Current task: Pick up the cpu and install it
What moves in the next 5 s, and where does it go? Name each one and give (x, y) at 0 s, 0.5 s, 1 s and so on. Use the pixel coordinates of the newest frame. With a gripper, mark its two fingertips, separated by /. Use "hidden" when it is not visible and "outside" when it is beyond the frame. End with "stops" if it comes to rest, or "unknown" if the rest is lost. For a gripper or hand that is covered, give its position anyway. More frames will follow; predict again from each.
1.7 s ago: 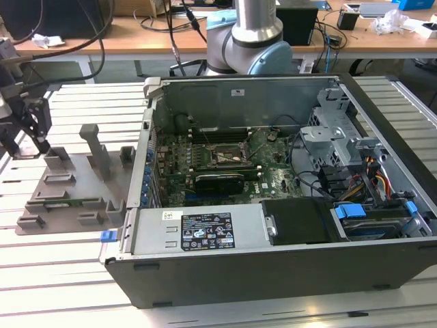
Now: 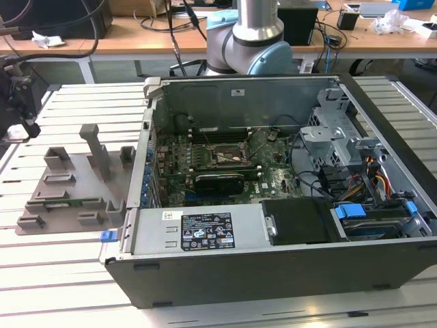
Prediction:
silver square CPU: (16, 134) (9, 120) (1, 106) (8, 103) (17, 102) (27, 102) (36, 101) (51, 100) (65, 100) (79, 99) (93, 99)
gripper: (38, 139)/(12, 141) (31, 129)/(4, 130) (20, 112)/outside (21, 110)/outside (25, 109)/outside (37, 109)/(9, 111) (57, 108)/(29, 110) (71, 108)/(43, 110) (83, 108)/(55, 110) (96, 107)/(68, 109) (111, 107)/(84, 109)

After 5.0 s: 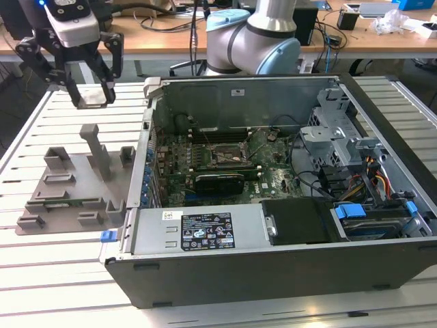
silver square CPU: (93, 99) (104, 99) (115, 98) (126, 98) (136, 97) (143, 97) (152, 97) (161, 97) (167, 96) (172, 96) (178, 96)
gripper: (111, 107)/(84, 109) (121, 107)/(94, 108) (131, 106)/(104, 108) (142, 106)/(114, 108) (152, 106)/(125, 107) (159, 106)/(132, 107) (168, 105)/(141, 107) (176, 105)/(150, 107) (183, 105)/(156, 107) (188, 105)/(161, 107) (192, 105)/(165, 107)

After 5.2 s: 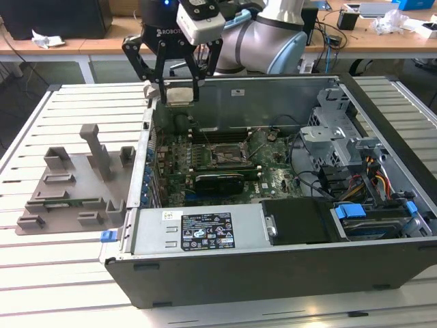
silver square CPU: (180, 96) (186, 96) (193, 96) (198, 96) (203, 96) (207, 97) (209, 98) (212, 100) (215, 101) (218, 102) (219, 105)
gripper: (194, 105)/(167, 107) (202, 105)/(175, 107) (207, 105)/(180, 107) (211, 105)/(185, 107) (216, 105)/(190, 107) (219, 105)/(193, 107) (223, 106)/(197, 107) (226, 106)/(200, 107) (229, 107)/(203, 108) (230, 111)/(205, 113) (232, 113)/(207, 114)

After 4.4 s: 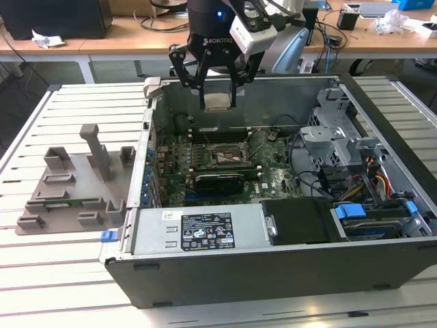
silver square CPU: (217, 102) (219, 104) (221, 107) (223, 110) (223, 113) (224, 115) (225, 118) (226, 119) (228, 121) (230, 122) (235, 122)
gripper: (230, 110)/(204, 112) (232, 112)/(207, 114) (233, 115)/(209, 116) (235, 117)/(211, 119) (235, 120)/(212, 121) (236, 123)/(212, 124) (237, 125)/(213, 126) (237, 127)/(214, 129) (237, 129)/(214, 131) (240, 129)/(217, 130) (246, 129)/(223, 130)

